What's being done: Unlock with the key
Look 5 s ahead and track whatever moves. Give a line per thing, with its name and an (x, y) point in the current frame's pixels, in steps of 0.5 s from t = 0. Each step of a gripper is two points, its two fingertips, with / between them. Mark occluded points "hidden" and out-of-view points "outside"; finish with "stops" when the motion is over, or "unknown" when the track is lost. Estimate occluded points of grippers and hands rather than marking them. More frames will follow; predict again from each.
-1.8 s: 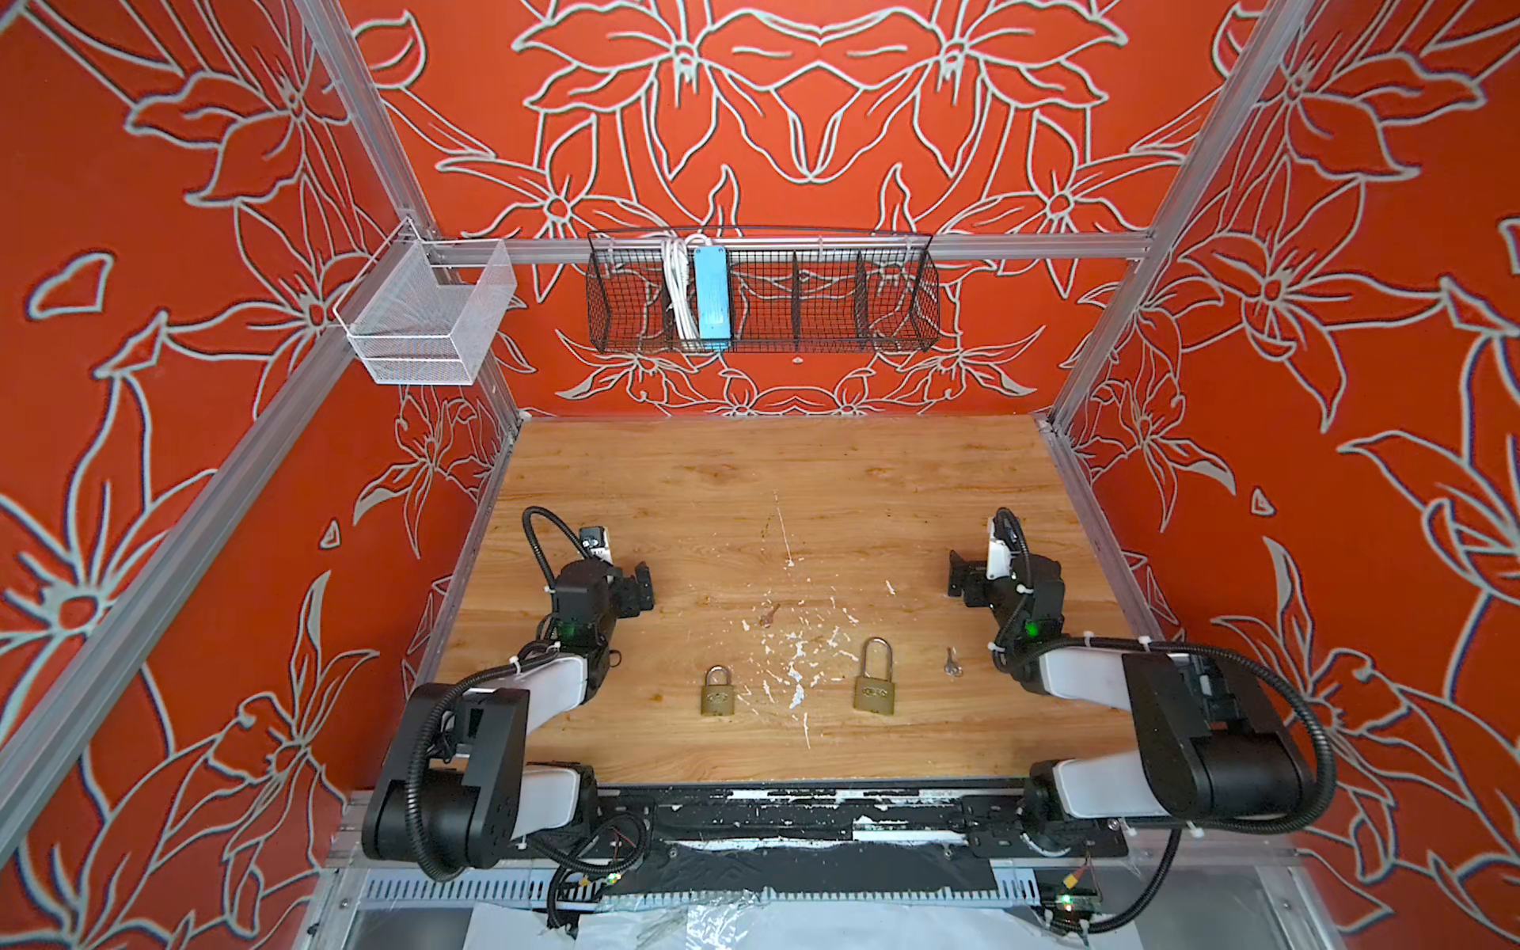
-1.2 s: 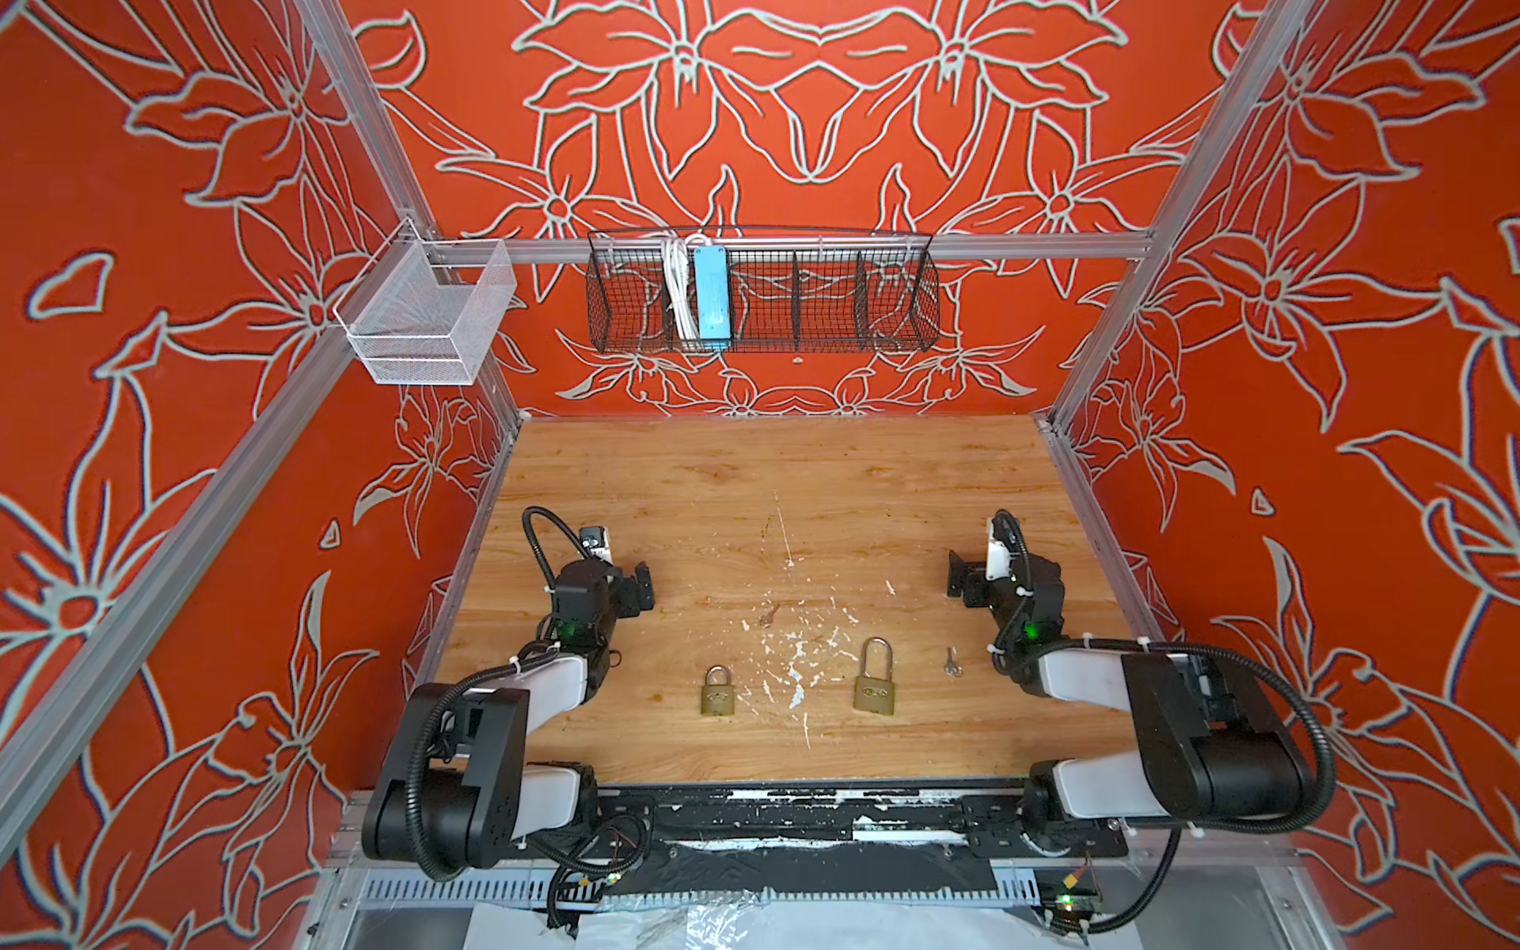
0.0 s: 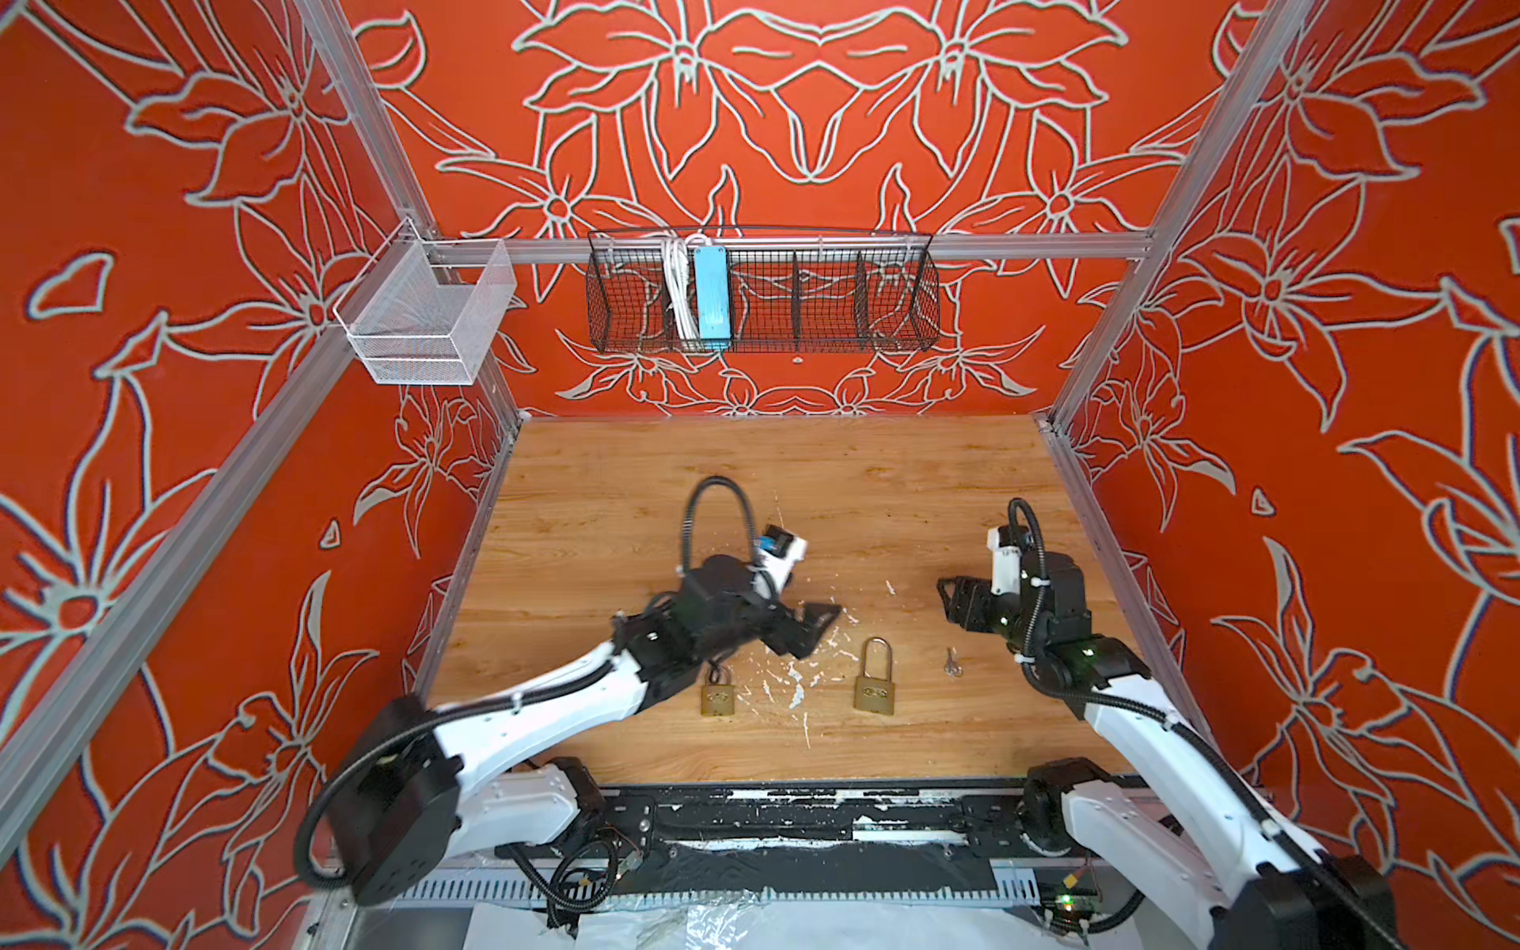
small silver key: (952, 660) hidden hidden hidden hidden hidden hidden (884, 641) (843, 649) stops
robot's left gripper: (796, 578)/(839, 609) (858, 656)/(875, 687) (862, 651)/(880, 683) (860, 652)/(879, 685) (859, 651)/(878, 685) (854, 643)/(876, 675) (845, 661)/(858, 693) (845, 658)/(852, 685) (844, 650)/(852, 675) (835, 639)/(841, 653) (836, 647)/(837, 649)
robot's right gripper: (940, 584)/(977, 589) (943, 647)/(965, 653) (946, 660)/(965, 665) (944, 664)/(959, 667) (948, 667)/(951, 667) (943, 656)/(944, 656) (933, 645)/(935, 645) (887, 640)/(888, 640) (838, 642)/(840, 642) stops

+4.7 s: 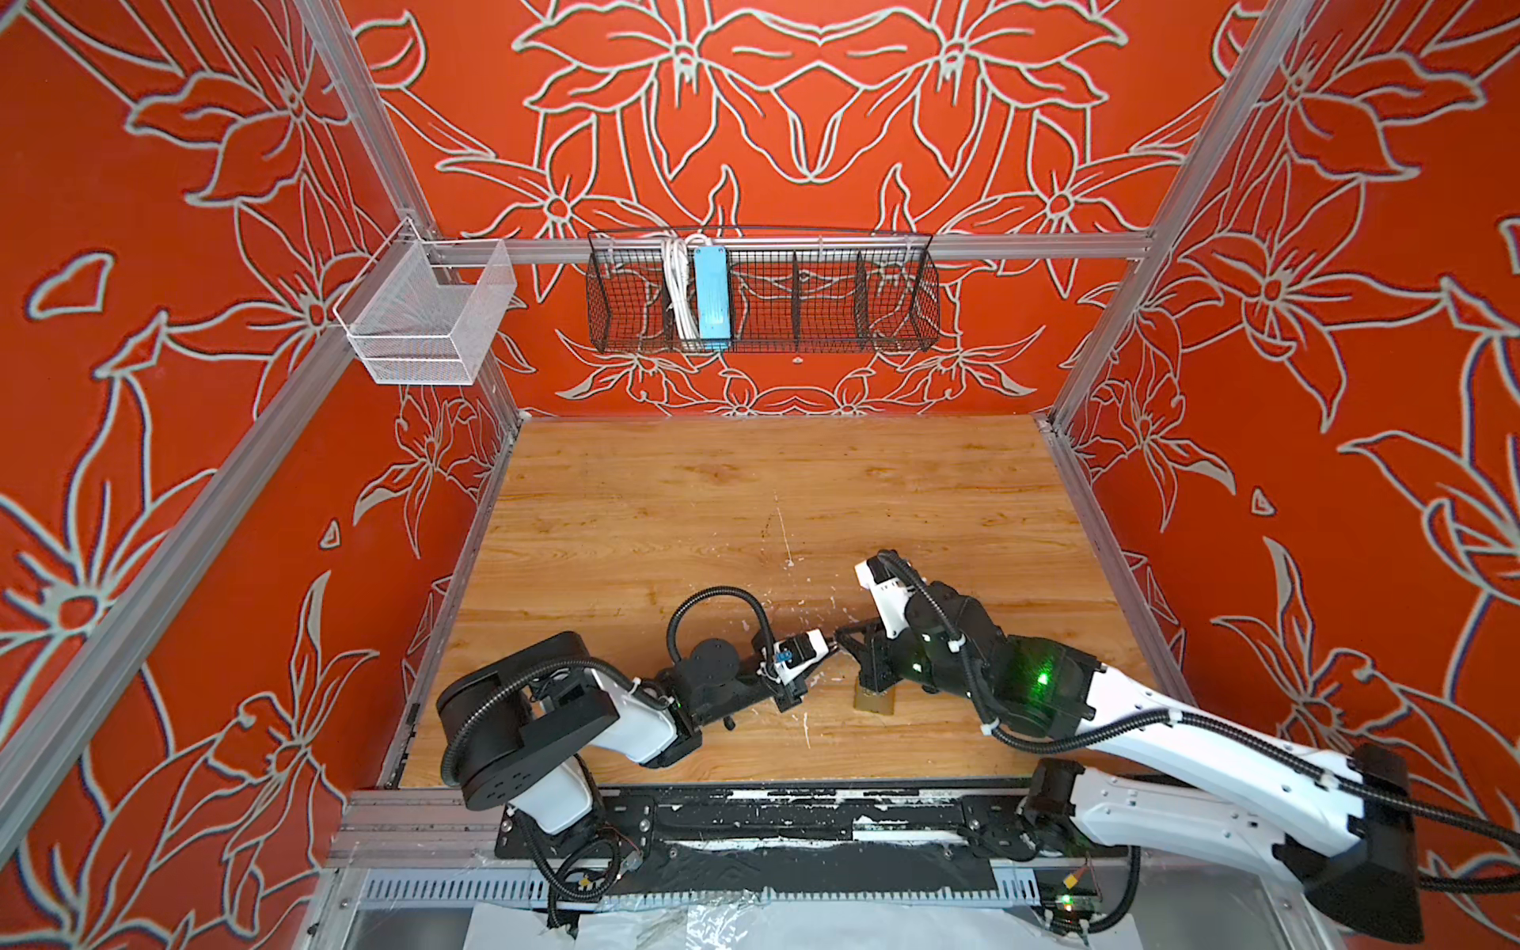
small silver key: (836, 644) (839, 647) (836, 644) (828, 629) (826, 609) (825, 590) (825, 584) (826, 587) (826, 588) (826, 589) (861, 581)
robot's left gripper: (834, 643)/(838, 650) (838, 651)/(838, 652) (833, 654)/(833, 655) (814, 621)/(814, 622) (810, 590)/(810, 590) (822, 578)/(821, 579) (824, 570)/(823, 570) stops
robot's right gripper: (838, 633)/(839, 633) (842, 630)/(843, 629) (849, 630)/(863, 624) (899, 564)/(932, 556) (872, 567)/(888, 557) (855, 582)/(859, 567) (827, 604)/(827, 589) stops

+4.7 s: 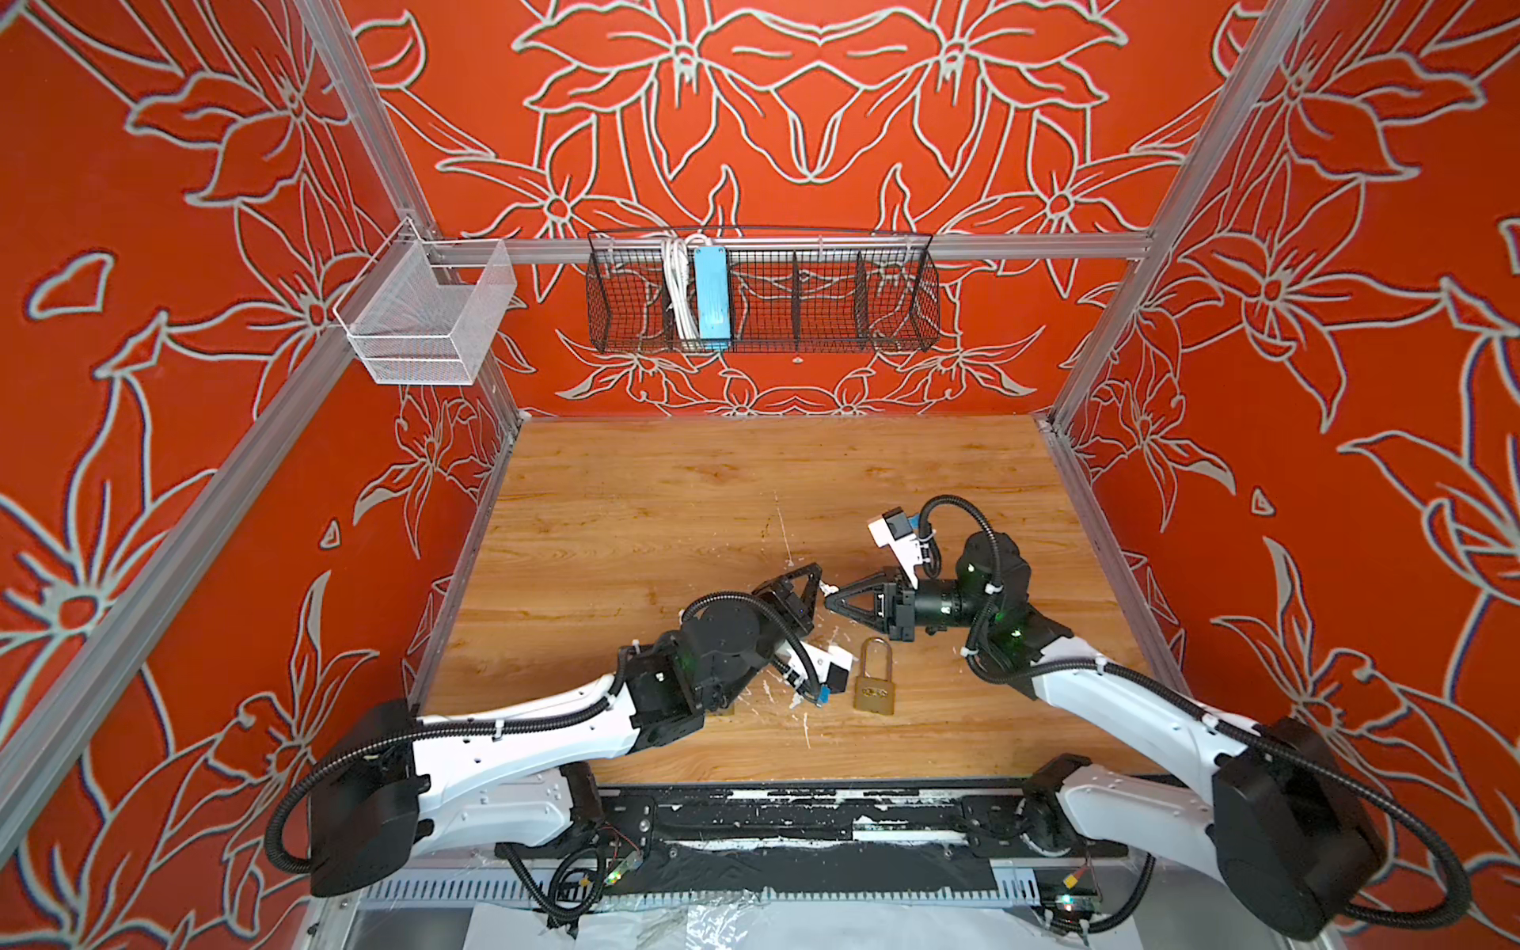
long-shackle brass padlock: (874, 679) (874, 679) (874, 679) (874, 679) (874, 679) (874, 679) (874, 679) (874, 679) (857, 645) (818, 580) (768, 556)
small silver key: (826, 589) (885, 576) (943, 563) (978, 583) (987, 588) (990, 587) (991, 587) (993, 587) (985, 588) (955, 590) (880, 605)
robot's left gripper: (820, 569)/(819, 569) (839, 563)/(800, 580) (822, 540)/(851, 610) (815, 640)/(875, 656) (873, 638)/(939, 656) (845, 674)/(906, 682) (848, 682)/(899, 685) (855, 684)/(898, 687) (848, 682)/(883, 684) (799, 563)/(830, 556) (760, 567)/(786, 555)
robot's right gripper: (827, 600)/(827, 598) (836, 586)/(837, 585) (940, 560)/(942, 561) (983, 592)/(986, 593) (984, 595)/(987, 596) (987, 596)/(990, 597) (987, 596)/(990, 597) (990, 597)/(992, 598) (989, 600)/(992, 601) (956, 597)/(958, 598) (883, 618)/(885, 617)

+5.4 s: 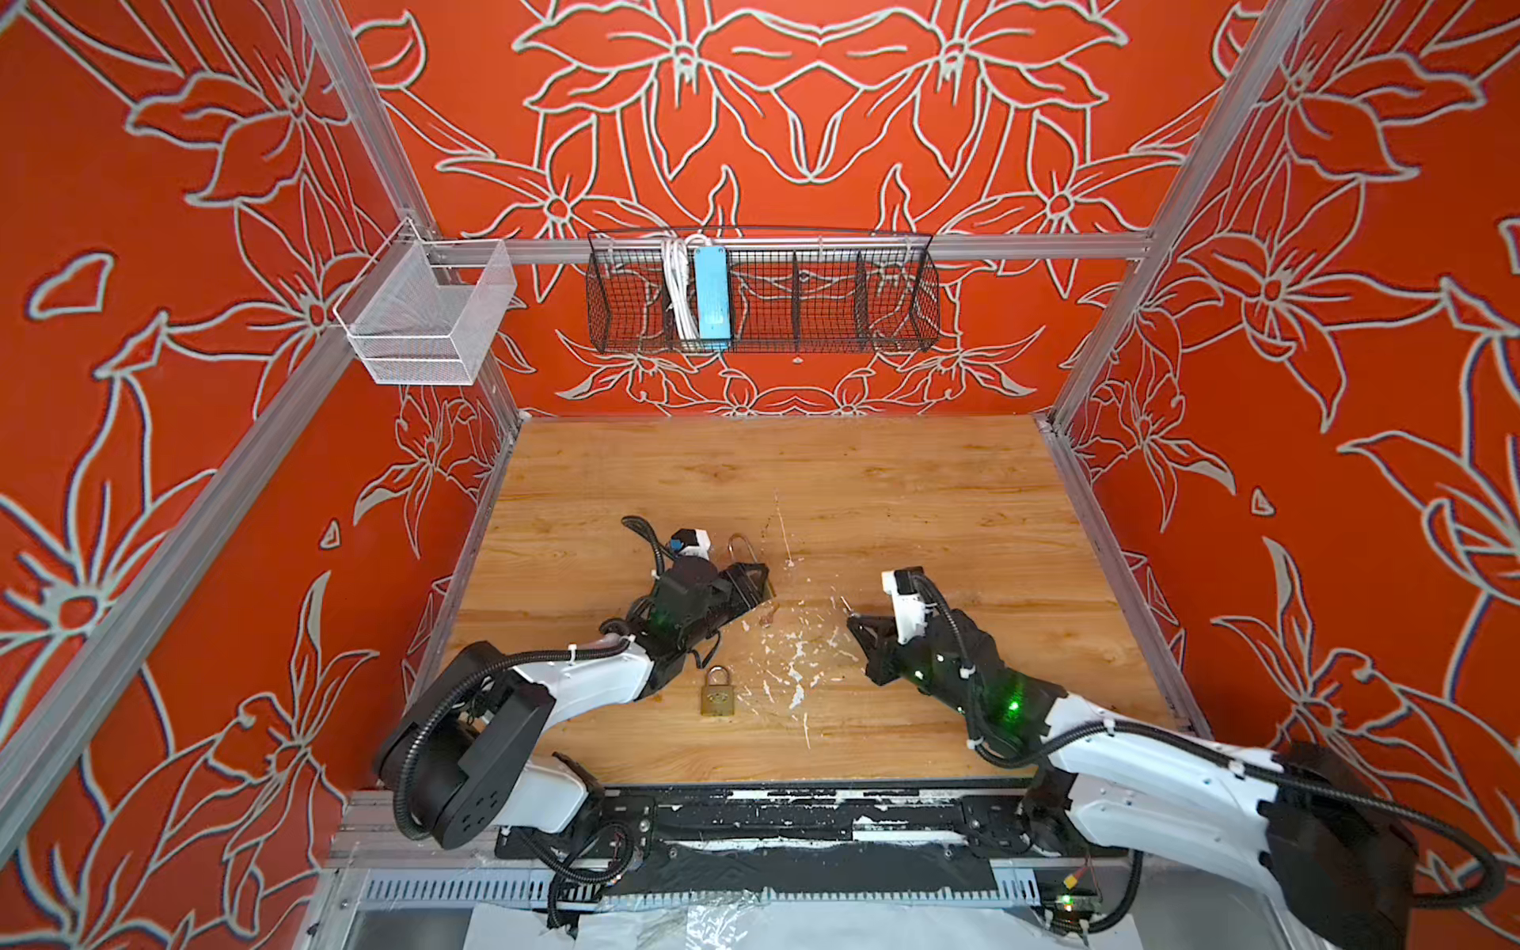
small silver key: (848, 610) (794, 611) (771, 614) (752, 617) (751, 613) (749, 609) (749, 603) (752, 594) (756, 586) stops
robot's left gripper: (743, 582)/(764, 569) (732, 577)/(752, 564) (728, 582)/(747, 569) (726, 581)/(745, 567) (727, 581)/(746, 568) (728, 579)/(746, 565) (730, 574)/(748, 561) (734, 565)/(752, 554) (741, 560)/(760, 551) stops
robot's right gripper: (849, 621)/(852, 620) (796, 620)/(798, 619) (766, 623)/(769, 622) (758, 624)/(760, 623) (755, 620)/(758, 619) (753, 613)/(755, 612) (754, 606)/(757, 605) (755, 596)/(758, 596) (759, 588)/(762, 587) stops

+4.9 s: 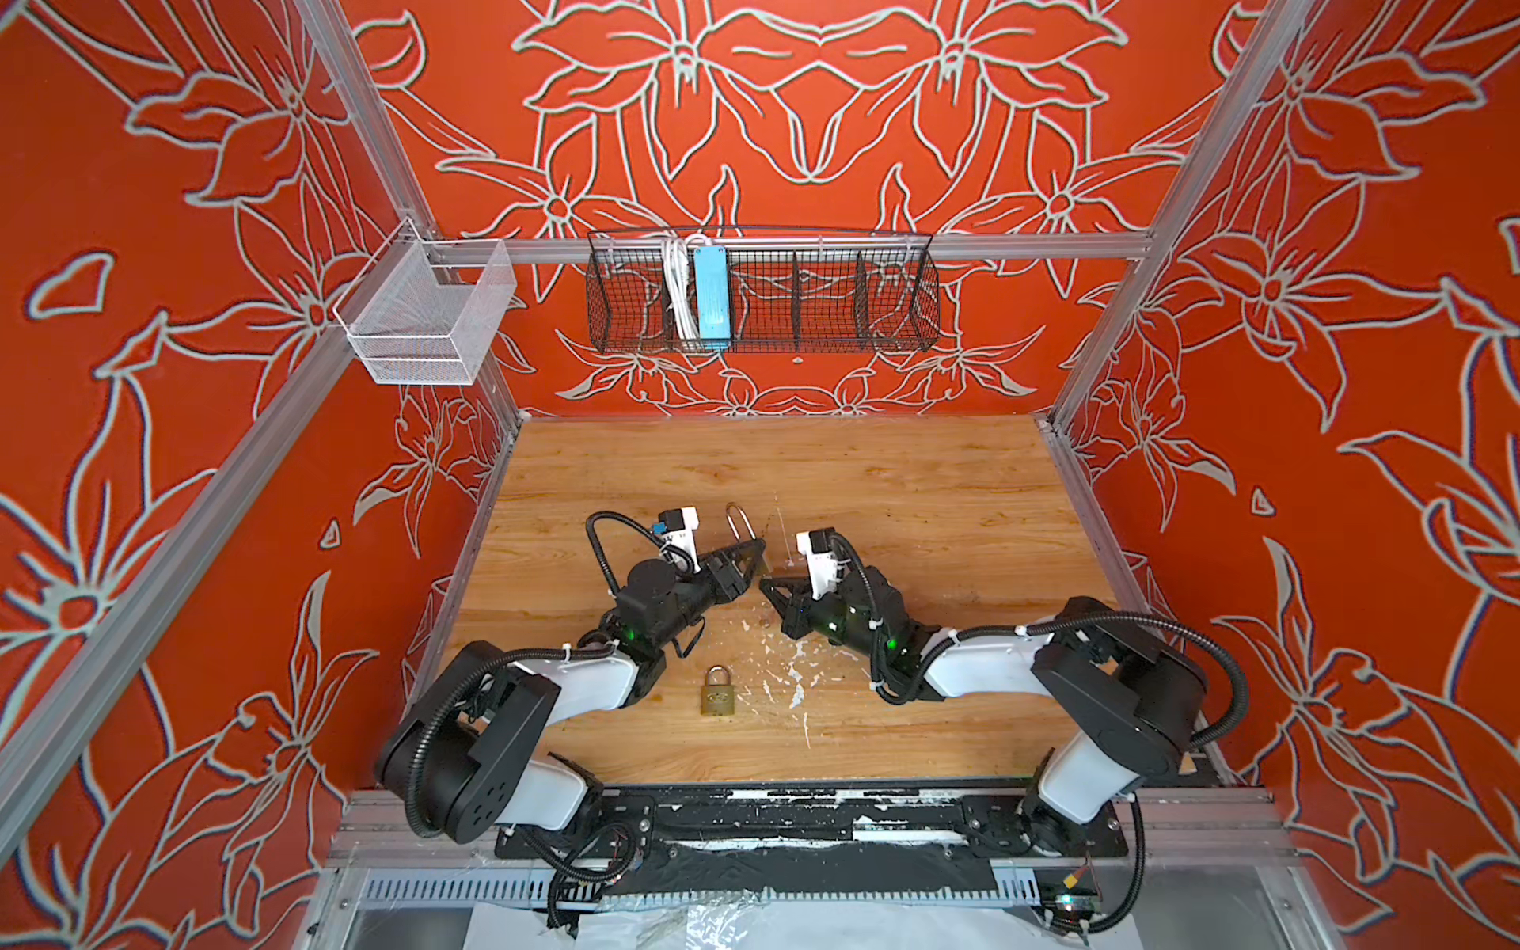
long-shackle brass padlock: (741, 539) (742, 539) (743, 537) (748, 539) (759, 543) (768, 550) (773, 562) (783, 578) (793, 594) (800, 596) (805, 598)
robot's left gripper: (747, 550)/(763, 546) (746, 551)/(762, 547) (752, 548)/(764, 546) (778, 554)/(783, 555) (770, 558)/(781, 559) (773, 555)/(776, 555) (769, 571)/(773, 572) (780, 585)/(785, 589) (798, 599)/(802, 605) stops
robot's right gripper: (759, 584)/(762, 583) (757, 584)/(759, 584) (754, 585)/(755, 584) (755, 586)/(757, 585) (769, 592)/(771, 591) (774, 592)/(783, 588) (829, 553)/(859, 535) (832, 562)/(859, 542) (827, 576)/(843, 559) (811, 583)/(818, 572) (813, 579)/(814, 577)

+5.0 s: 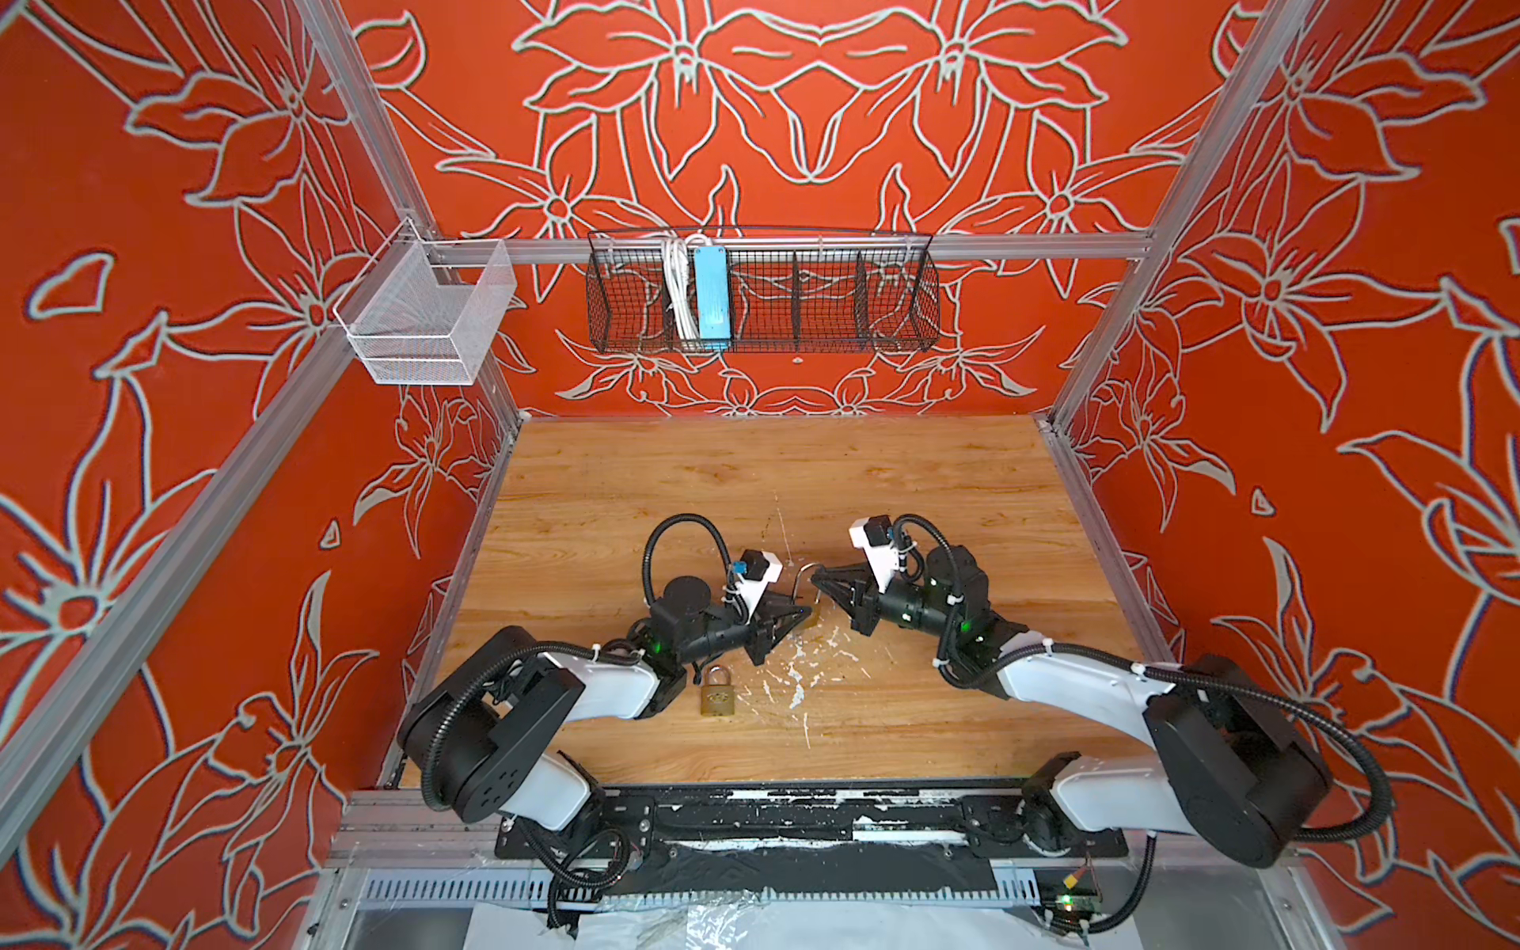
long-shackle brass padlock: (805, 598) (811, 597) (814, 594) (819, 594) (821, 596) (772, 564) (743, 556) stops
robot's left gripper: (804, 603)/(810, 611) (810, 589)/(822, 609) (818, 596)/(827, 612) (821, 599)/(829, 613) (823, 608)/(827, 615) (784, 578)/(790, 581) (758, 568)/(763, 566) (764, 576)/(768, 572) stops
robot's right gripper: (813, 579)/(814, 577) (821, 575)/(822, 574) (827, 572)/(829, 570) (836, 573)/(838, 571) (837, 571)/(839, 569) (844, 562)/(871, 546) (784, 604)/(803, 584) (766, 606)/(781, 589) stops

